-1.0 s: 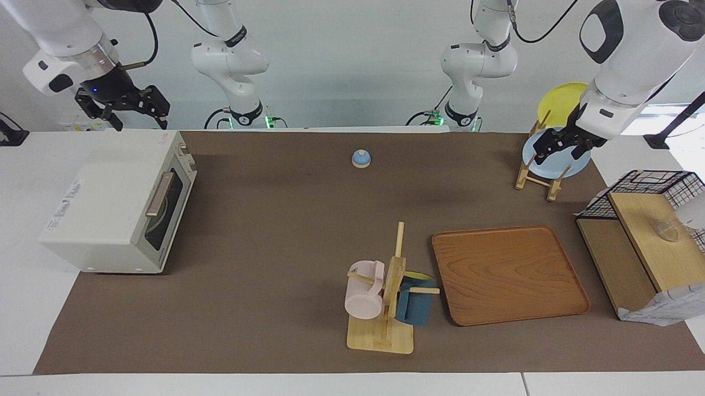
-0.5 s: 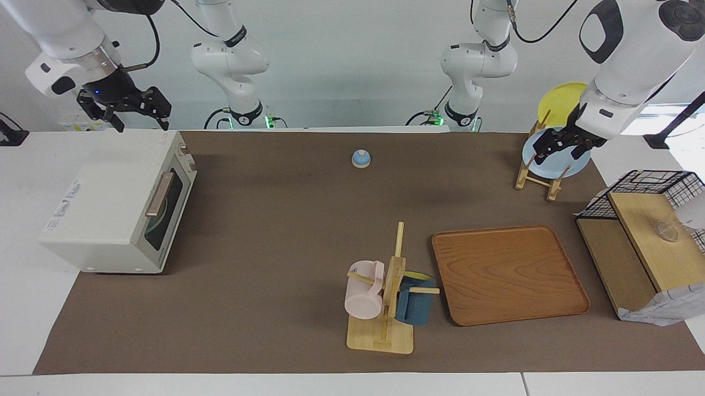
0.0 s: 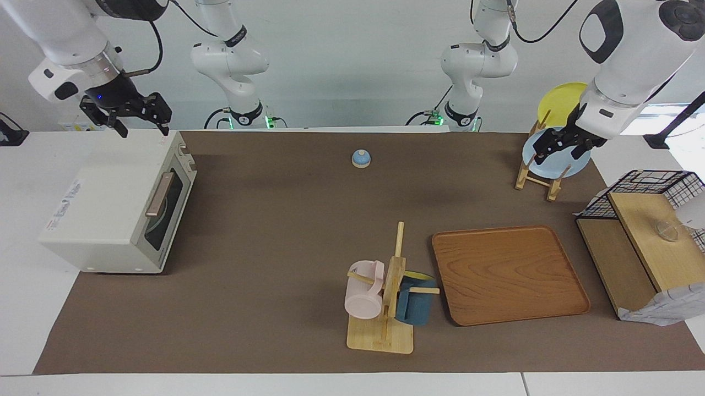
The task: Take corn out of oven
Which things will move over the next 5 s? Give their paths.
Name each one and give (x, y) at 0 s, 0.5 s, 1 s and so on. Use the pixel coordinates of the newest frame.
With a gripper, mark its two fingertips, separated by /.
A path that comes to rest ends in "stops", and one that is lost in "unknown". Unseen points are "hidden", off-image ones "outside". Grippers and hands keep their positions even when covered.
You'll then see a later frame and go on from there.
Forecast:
toaster oven door: (166, 207) (166, 207) (166, 207) (168, 206) (185, 212) (200, 223) stops
pale green plate: hidden hidden hidden hidden (155, 212) (160, 213) (165, 213) (166, 213) (166, 213) (164, 214) (200, 215)
yellow corn cob: hidden hidden hidden hidden (148, 210) (158, 211) (163, 212) (164, 212) (164, 212) (163, 213) (197, 212)
robot's right gripper: (128, 137)/(164, 135) (154, 174)/(157, 174) (158, 188)/(159, 188) (159, 192)/(160, 192) (202, 211)/(202, 211) (229, 236)/(229, 236) (235, 243)/(236, 243) (227, 216)/(240, 218) (189, 216)/(208, 219) (189, 221)/(200, 222) (225, 212)/(226, 212)

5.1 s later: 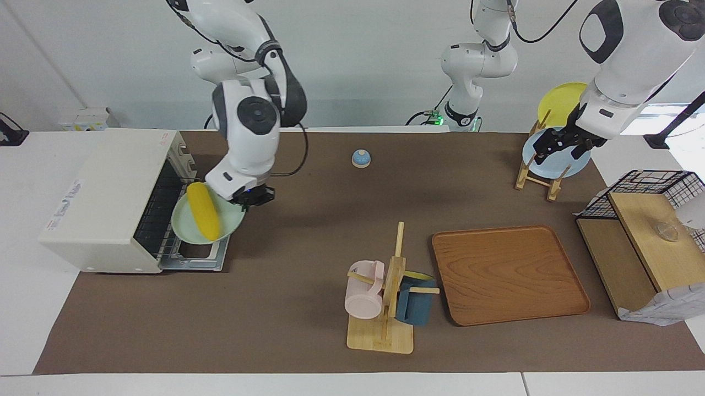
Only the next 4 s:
toaster oven door: (203, 225) (203, 225) (203, 225) (203, 225) (203, 225) (203, 225) (201, 224) (191, 218) (170, 208)
pale green plate: (207, 215) (329, 209) (359, 220) (367, 223) stops
yellow corn cob: (204, 211) (329, 207) (360, 218) (369, 221) (370, 222) (379, 222) (436, 237) (509, 264) (506, 270)
robot's left gripper: (540, 161)/(575, 155) (539, 161)/(574, 155) (538, 161)/(573, 155) (506, 180)/(538, 175) (372, 208)/(400, 203) (365, 231)/(381, 227) (430, 236)/(448, 231) (506, 272)/(527, 266) (576, 174)/(613, 168)
robot's right gripper: (241, 209)/(242, 210) (361, 210)/(362, 210) (393, 224)/(396, 224) (385, 223)/(406, 227) (268, 221)/(282, 223) (245, 229)/(246, 229) (233, 234)/(233, 234) (211, 222)/(212, 222) (174, 199)/(175, 199)

